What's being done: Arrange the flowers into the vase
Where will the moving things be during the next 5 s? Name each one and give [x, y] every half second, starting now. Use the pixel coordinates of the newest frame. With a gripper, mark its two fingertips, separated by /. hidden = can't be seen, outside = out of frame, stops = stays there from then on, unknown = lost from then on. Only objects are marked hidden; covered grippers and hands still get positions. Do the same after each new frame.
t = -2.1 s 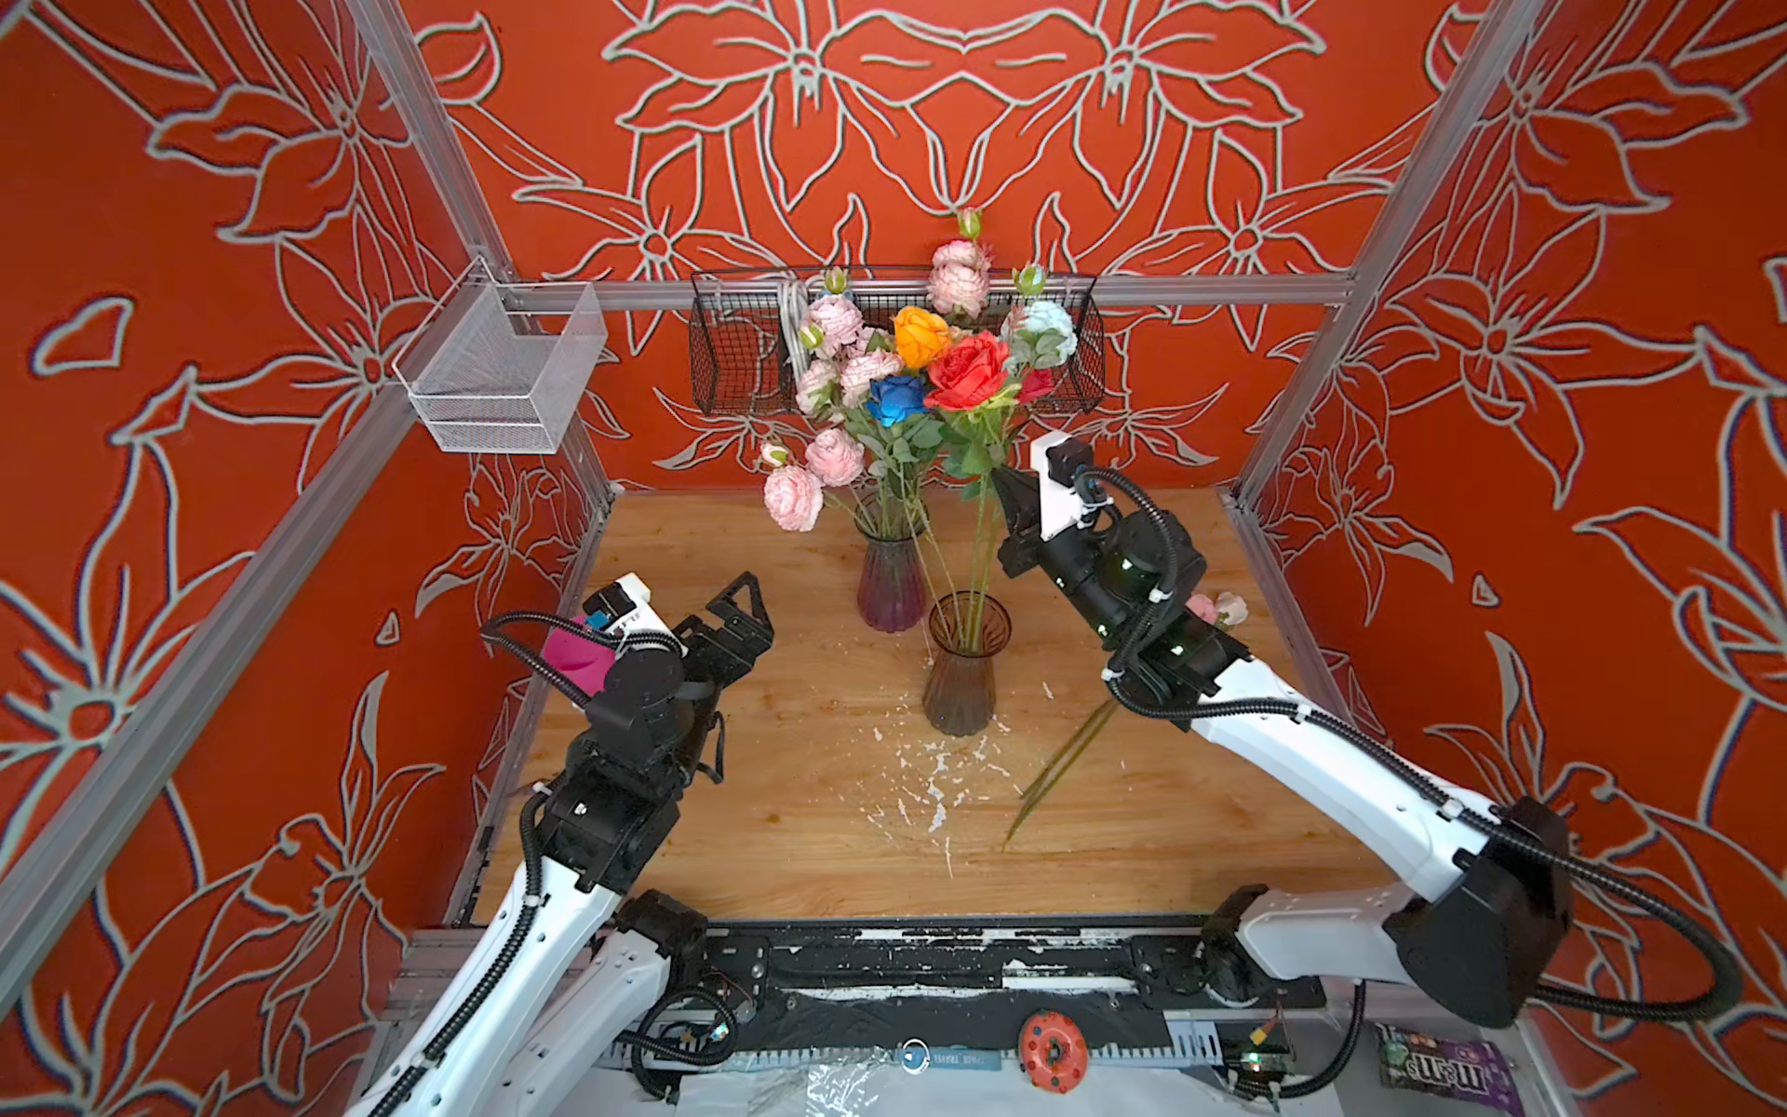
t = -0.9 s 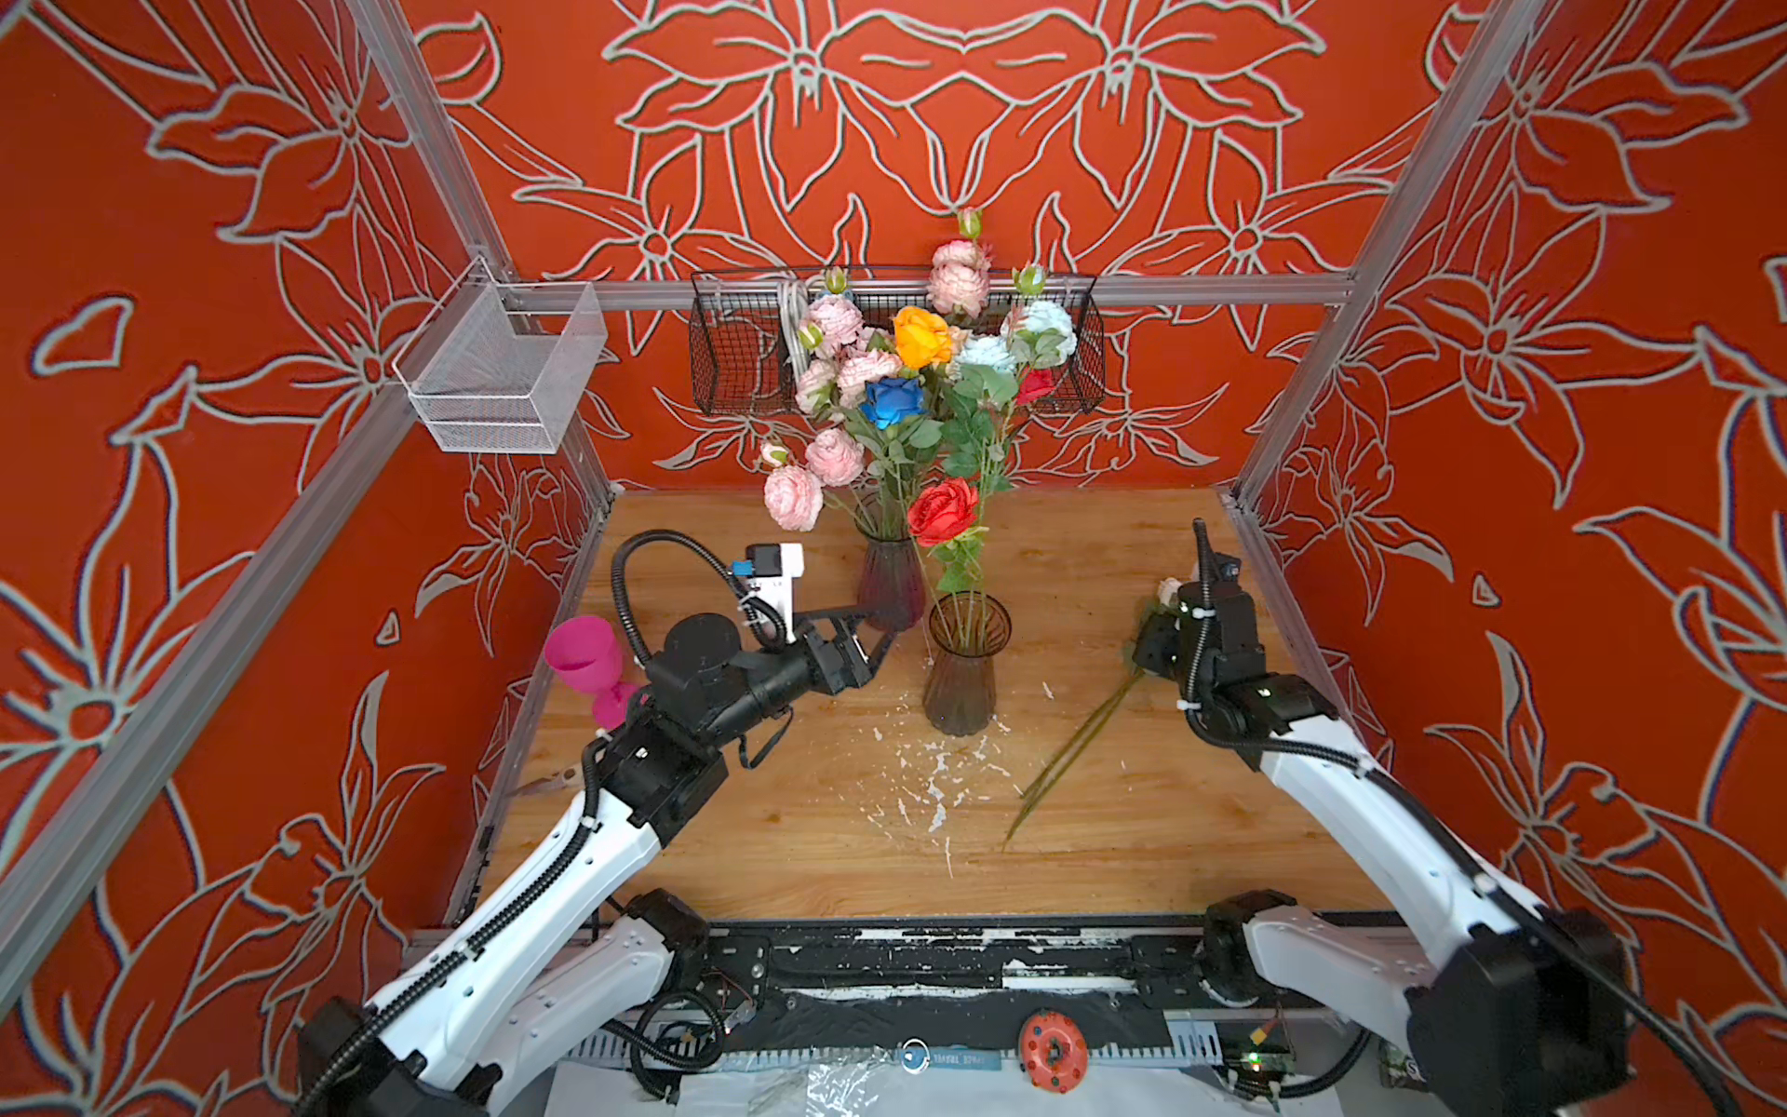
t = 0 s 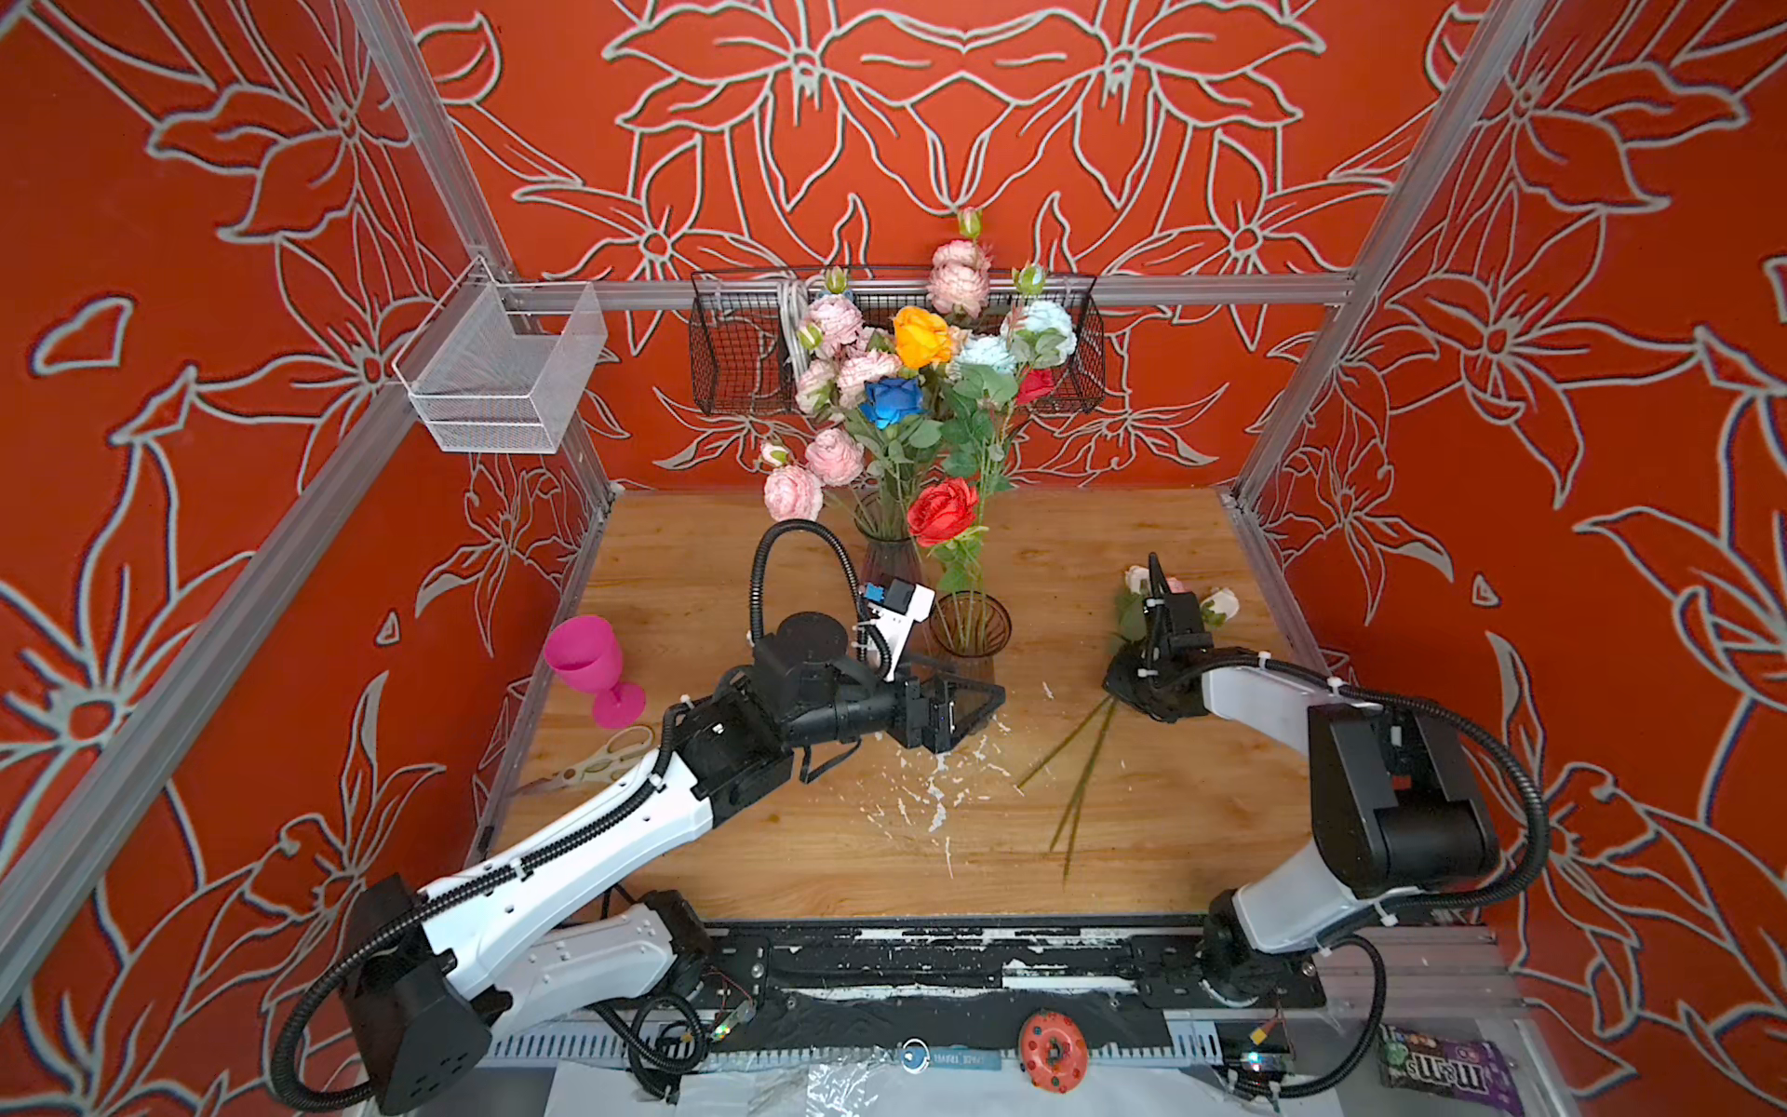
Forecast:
pink rose: [1111, 707] [1108, 684] [1083, 707] [1083, 707] [1069, 709] [1069, 709] [1075, 714] [1081, 718] [1083, 718] [1079, 725] [1116, 640]
white rose with leafy stem: [1108, 687] [1106, 662] [1075, 690] [1075, 690] [1067, 690] [1067, 690] [1074, 693] stops
right gripper: [1106, 684]/[1122, 670] [1106, 665]/[1117, 653] [1078, 667]/[1089, 656] [1078, 670]/[1089, 659] [1064, 681]/[1078, 667] [1061, 674]/[1075, 660] [1058, 678]/[1074, 662] [1057, 685]/[1074, 668] [1067, 704]/[1081, 687] [1067, 704]/[1081, 692] [1087, 659]/[1098, 650]

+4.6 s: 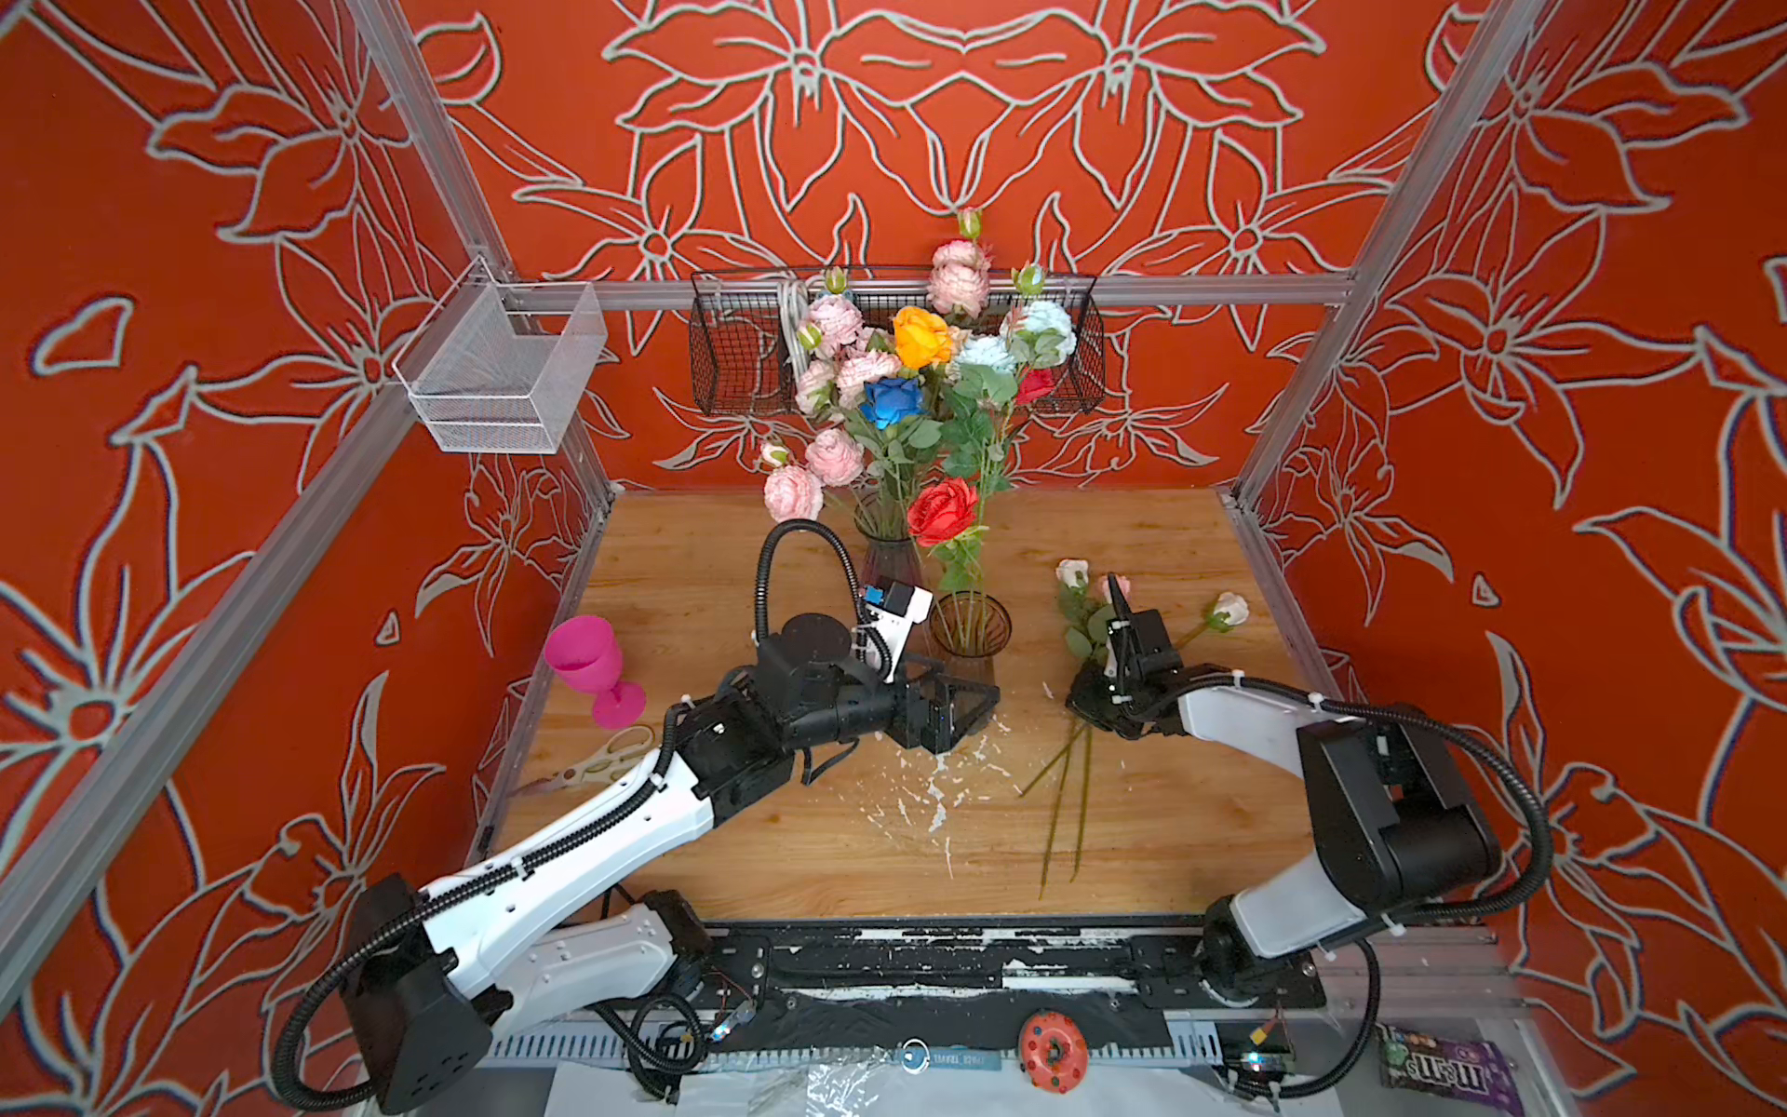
pink rose: [1078, 726] [1125, 619] [1173, 511] [1142, 345] [1030, 390] [1005, 483] [1025, 511] stops
left gripper: [1000, 687]/[1000, 698] [963, 672]/[966, 681] [927, 656]/[933, 665] [790, 588]/[799, 593] [773, 582]/[781, 588] [787, 584]/[795, 589] [799, 585]/[808, 590] [841, 597]/[848, 604] [912, 623]/[916, 635] [956, 642]/[957, 656] [966, 648]/[966, 662]
right gripper: [1067, 704]/[1081, 693] [1092, 648]/[1103, 639] [1117, 592]/[1125, 586] [1069, 450]/[1077, 444] [988, 483]/[997, 476] [967, 565]/[984, 554] [1001, 589]/[1032, 575] [1051, 611]/[1082, 597] [1068, 659]/[1093, 645] [1070, 682]/[1094, 673] [1068, 682]/[1088, 677]

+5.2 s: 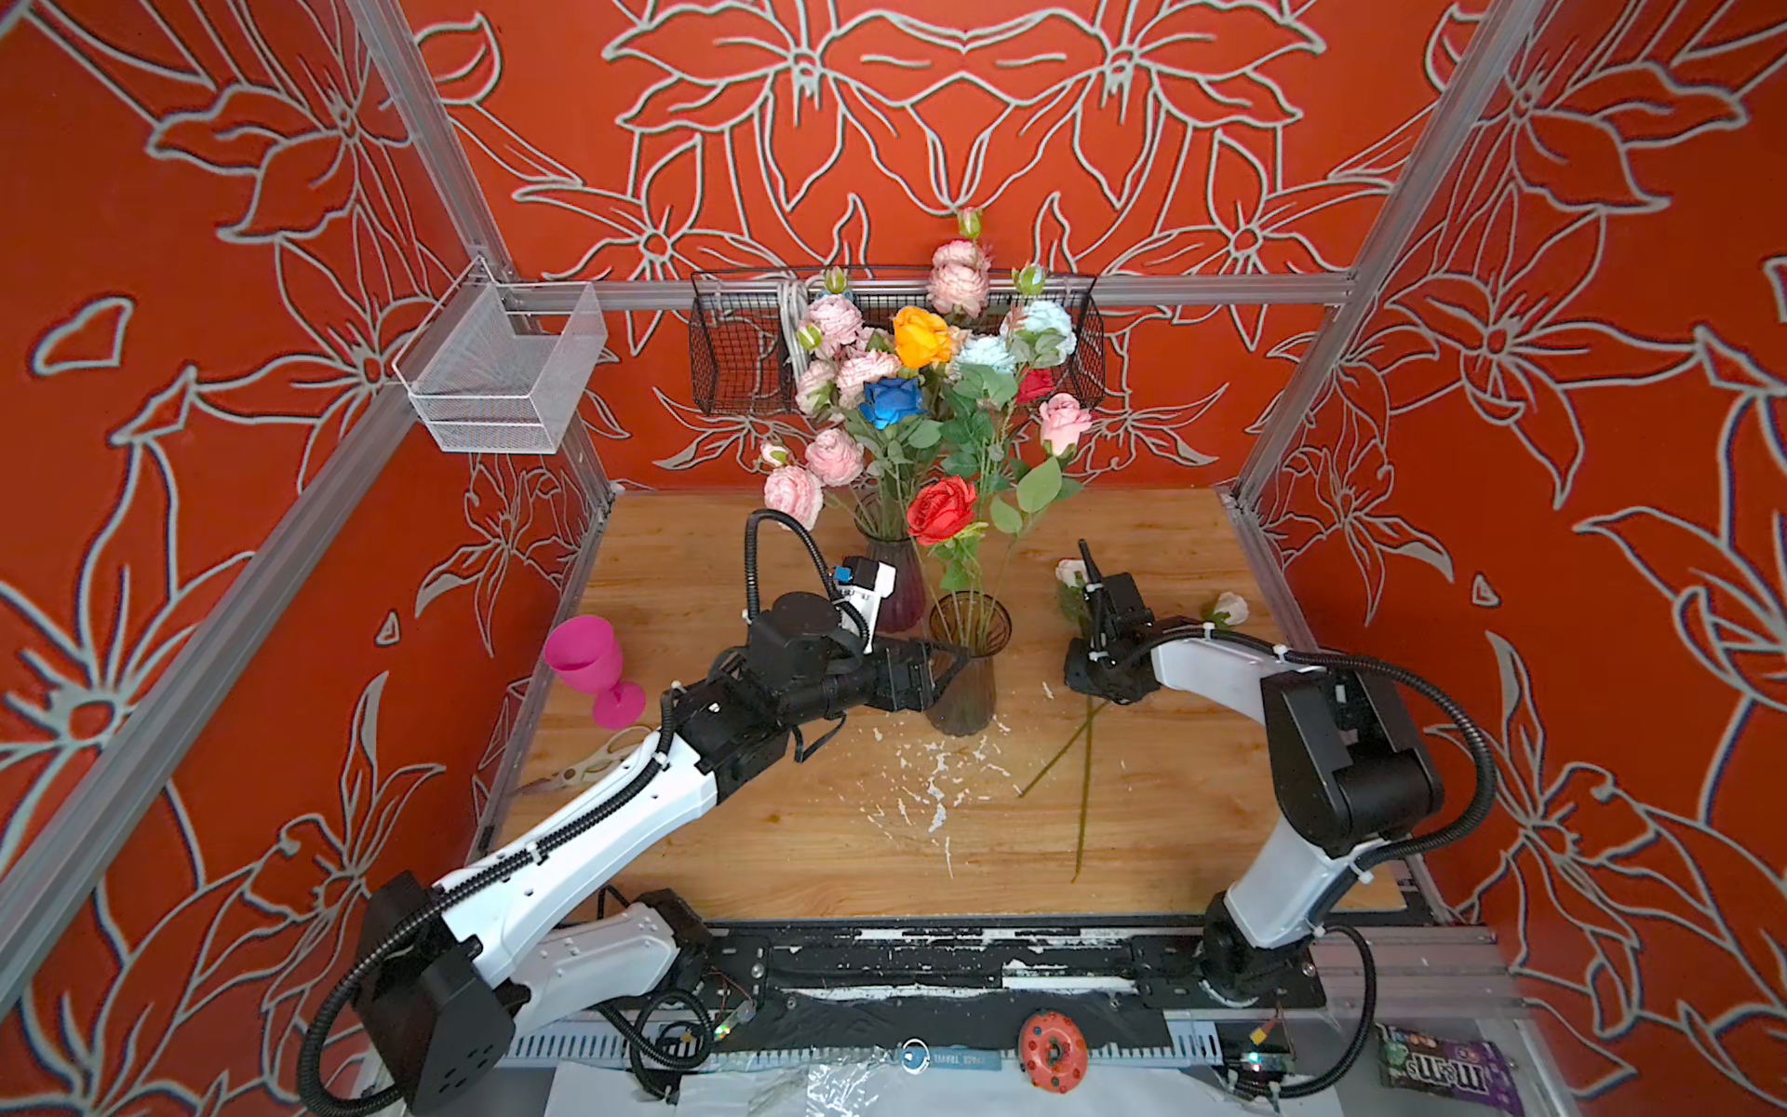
white rose with leafy stem: [1083, 690] [1082, 688] [1081, 687] [1081, 687] [1081, 687] [1081, 687] [1081, 687] [1081, 687] [1080, 683] [1078, 656] [1125, 558]
left gripper: [966, 648]/[966, 662] [966, 648]/[966, 662] [966, 648]/[966, 662] [962, 647]/[962, 661] [950, 642]/[950, 653] [909, 627]/[913, 636] [868, 612]/[877, 620] [899, 620]/[905, 628] [901, 620]/[907, 628] [896, 617]/[902, 626] [880, 609]/[885, 617]
right gripper: [1069, 681]/[1086, 676] [1073, 649]/[1086, 643] [1078, 622]/[1089, 616] [1095, 617]/[1106, 608] [1116, 598]/[1126, 590] [1100, 571]/[1119, 569] [1083, 545]/[1111, 547] [1067, 670]/[1092, 665] [1065, 673]/[1083, 670] [1072, 653]/[1083, 648] [1114, 589]/[1122, 584]

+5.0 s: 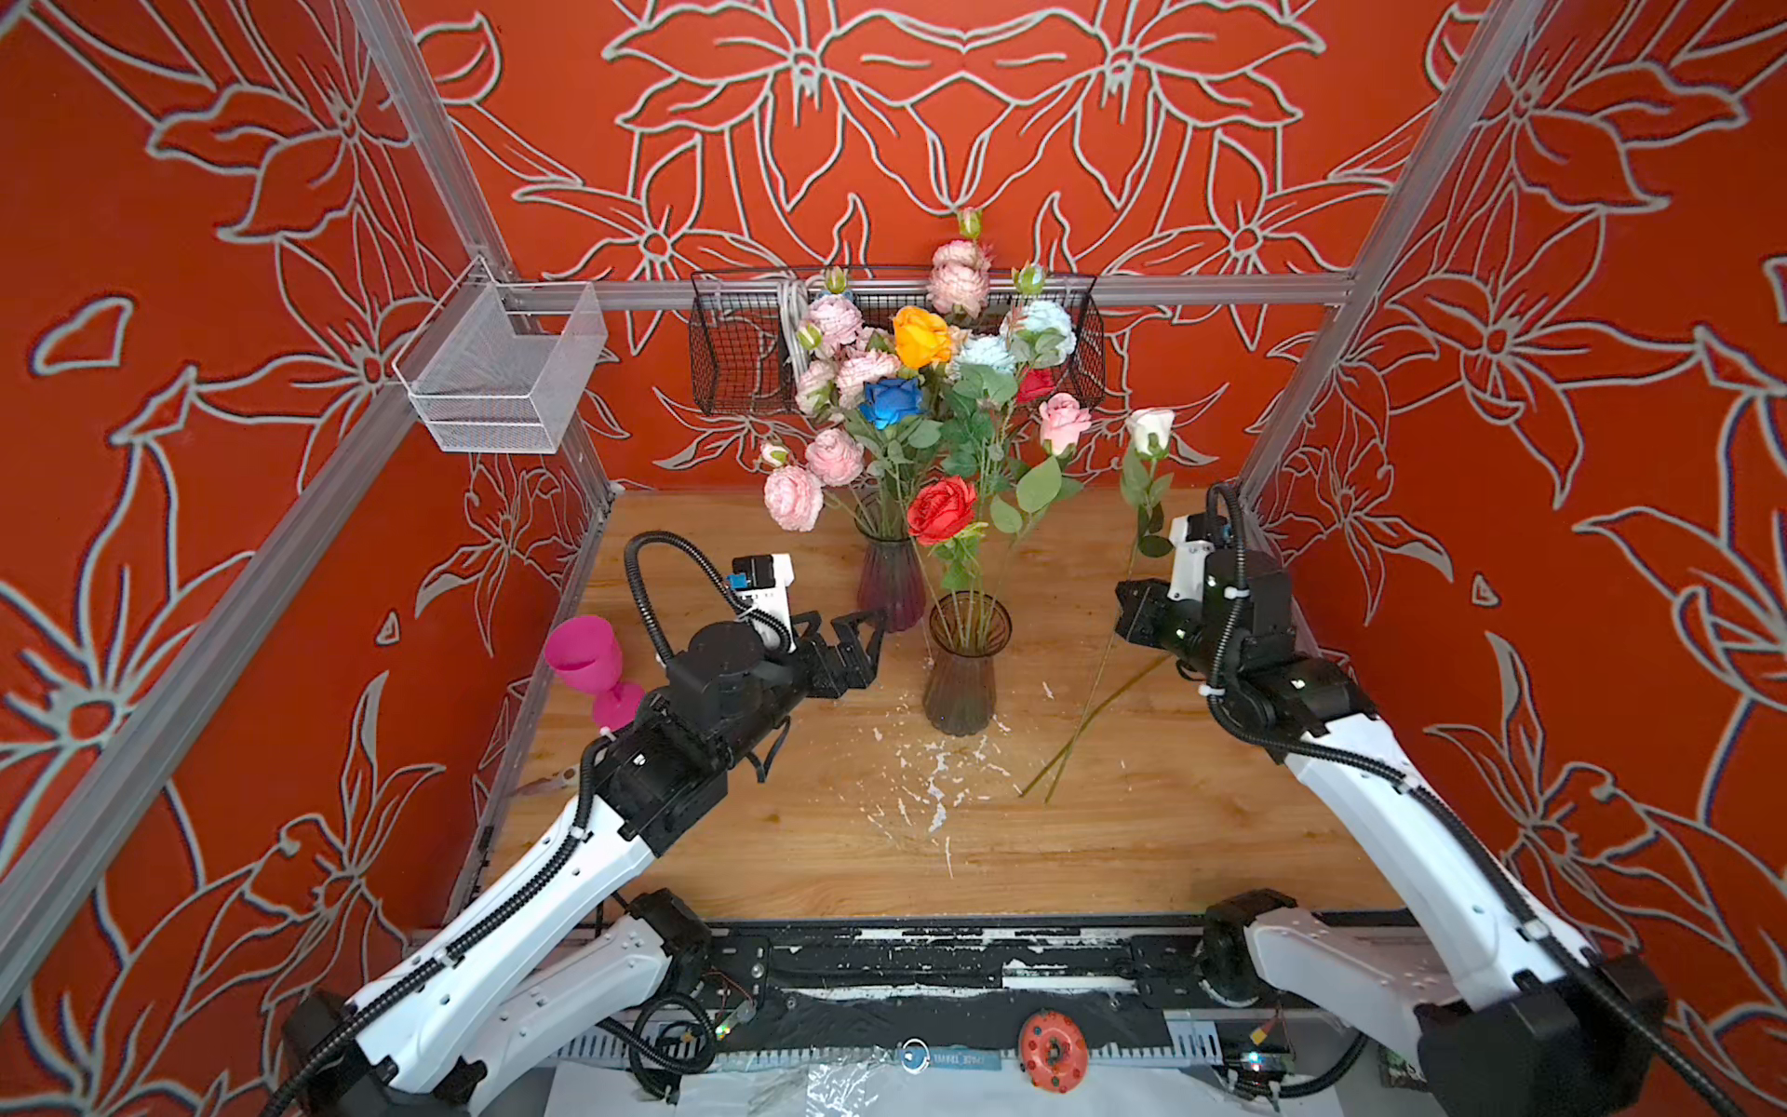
white rose with leafy stem: [1125, 558] [1142, 475] [1134, 293] [998, 411] [973, 483] [972, 503] stops
left gripper: [880, 609]/[885, 617] [857, 595]/[866, 600] [740, 578]/[748, 584] [739, 576]/[747, 582] [752, 575]/[760, 581] [793, 578]/[801, 585] [832, 582]/[840, 590] stops
right gripper: [1114, 589]/[1122, 584] [1122, 525]/[1131, 519] [1086, 385]/[1095, 380] [1000, 479]/[1008, 474] [1013, 523]/[1039, 513] [1081, 600]/[1108, 582] [1131, 676]/[1151, 655] [1135, 681]/[1152, 675] [1143, 669]/[1156, 676] [1141, 653]/[1155, 663] [1144, 644]/[1158, 655]

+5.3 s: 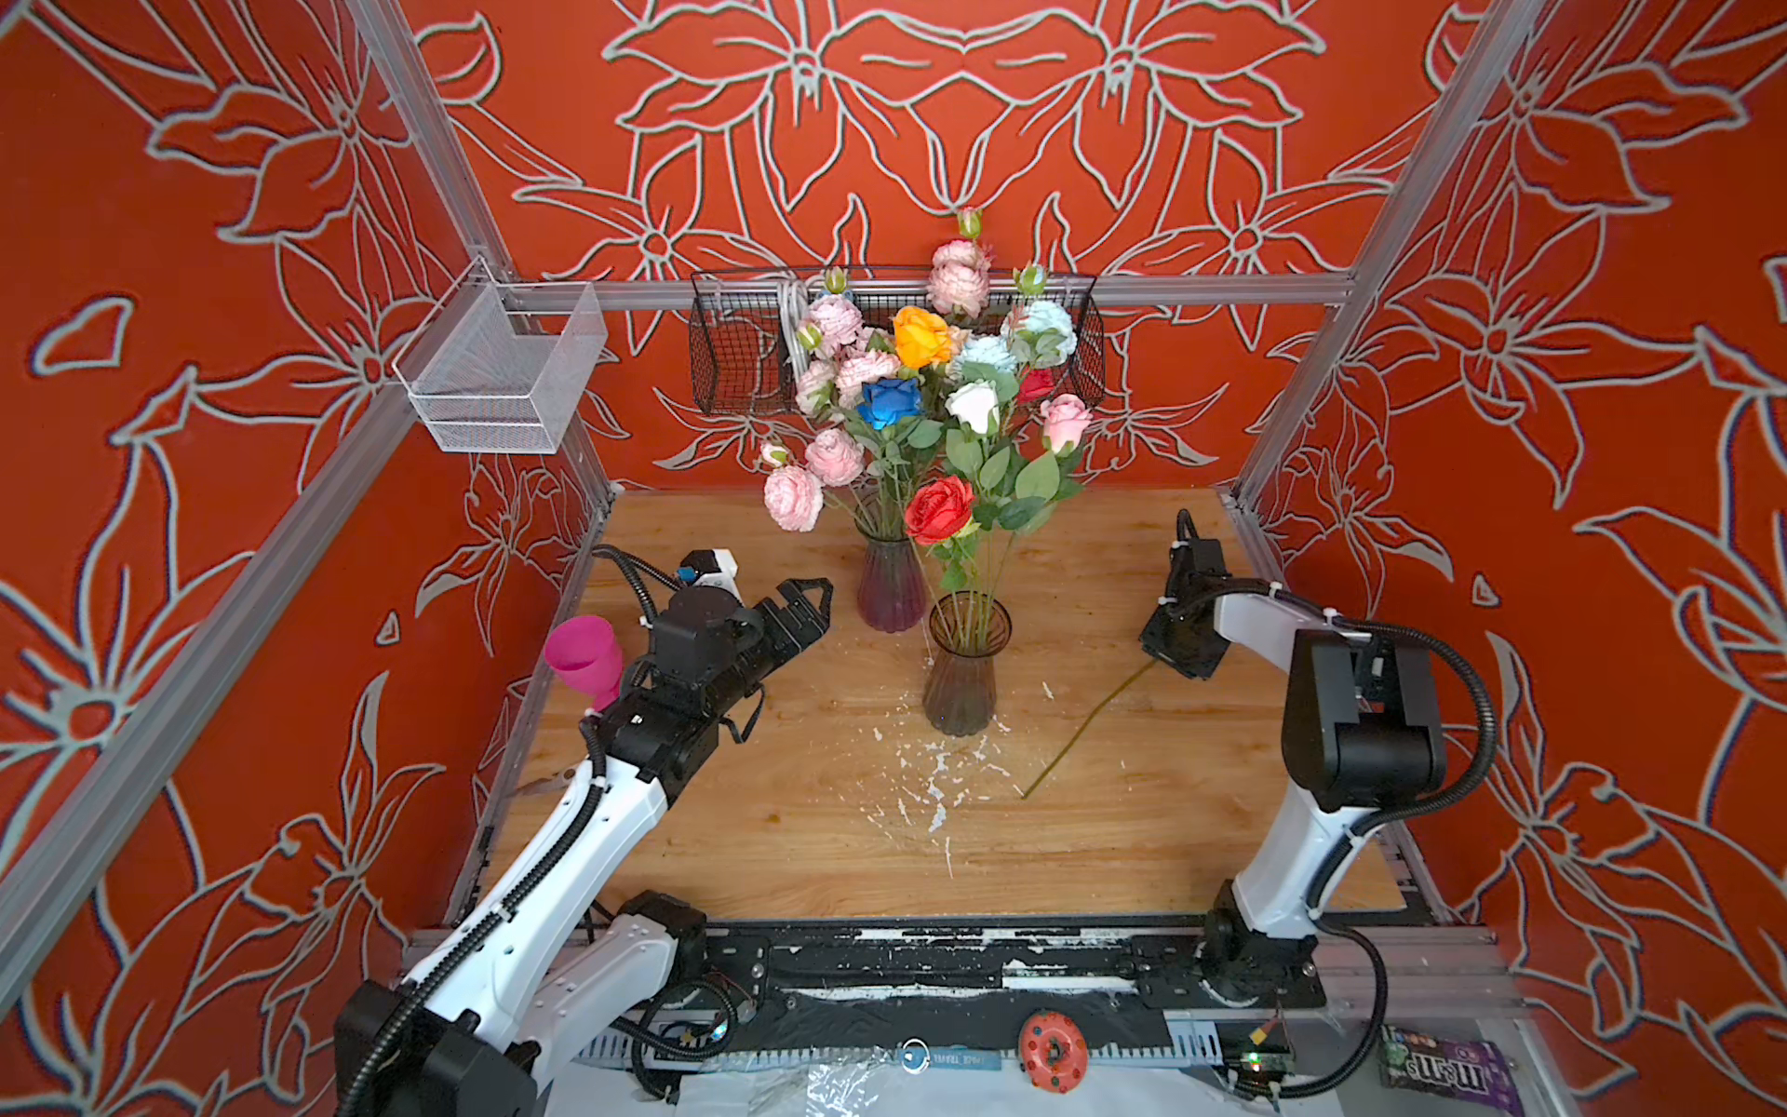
blush-white rose with thin stem: [1139, 679] [1145, 659] [1126, 609] [1110, 514] [1107, 402] [1053, 397] [1003, 478] [1005, 536] stops
left gripper: [824, 578]/[832, 586] [810, 572]/[818, 580] [814, 561]/[821, 570] [843, 567]/[848, 576] [879, 585]/[885, 595] [890, 591]/[896, 602] [884, 588]/[890, 600] [882, 586]/[888, 598] [868, 586]/[874, 595] [807, 542]/[815, 547] [784, 598]/[792, 603]
right gripper: [1142, 642]/[1156, 653] [1142, 618]/[1154, 626] [1125, 587]/[1136, 584] [1105, 510]/[1115, 502] [1089, 405]/[1098, 399] [1035, 403]/[1043, 398] [990, 487]/[1004, 481] [988, 547]/[1016, 539] [1030, 581]/[1064, 578] [1117, 639]/[1128, 648] [1117, 656]/[1128, 657]

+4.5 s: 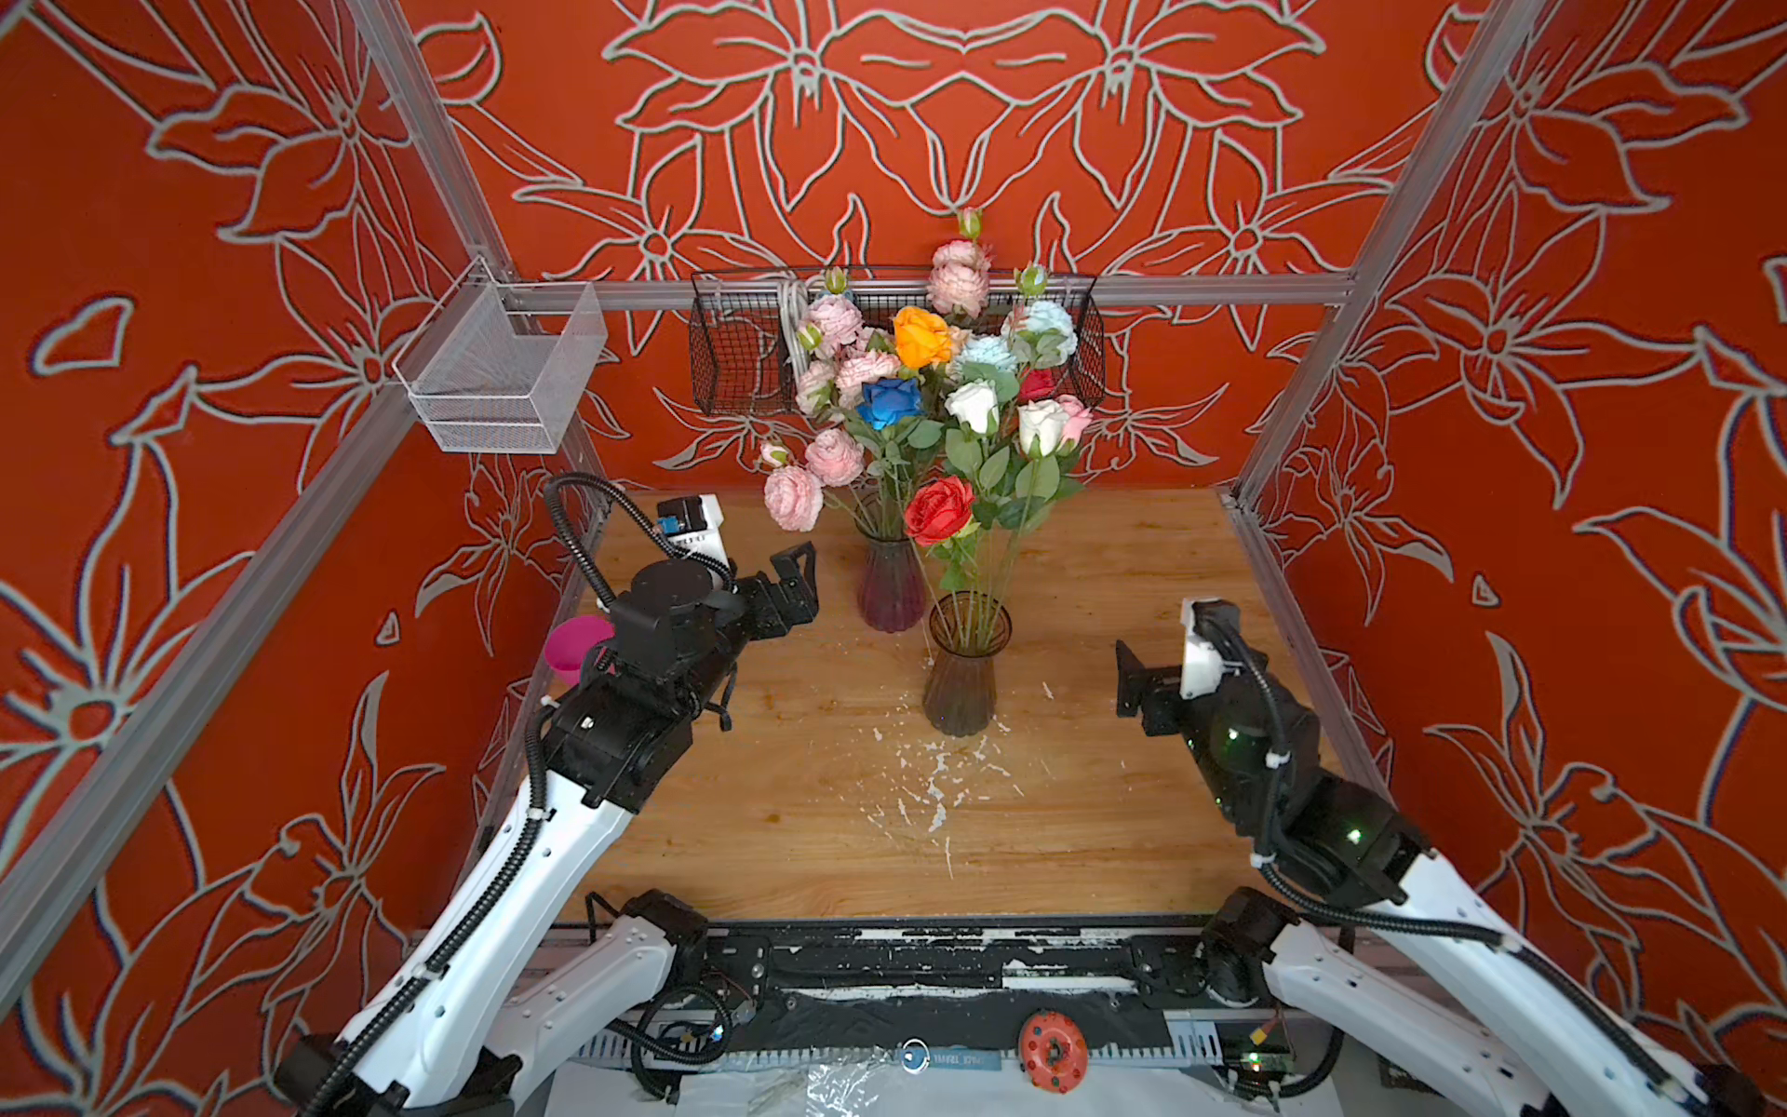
left gripper: [807, 542]/[815, 547] [784, 598]/[792, 603] [761, 653]/[770, 659] [740, 642]/[748, 648] stops

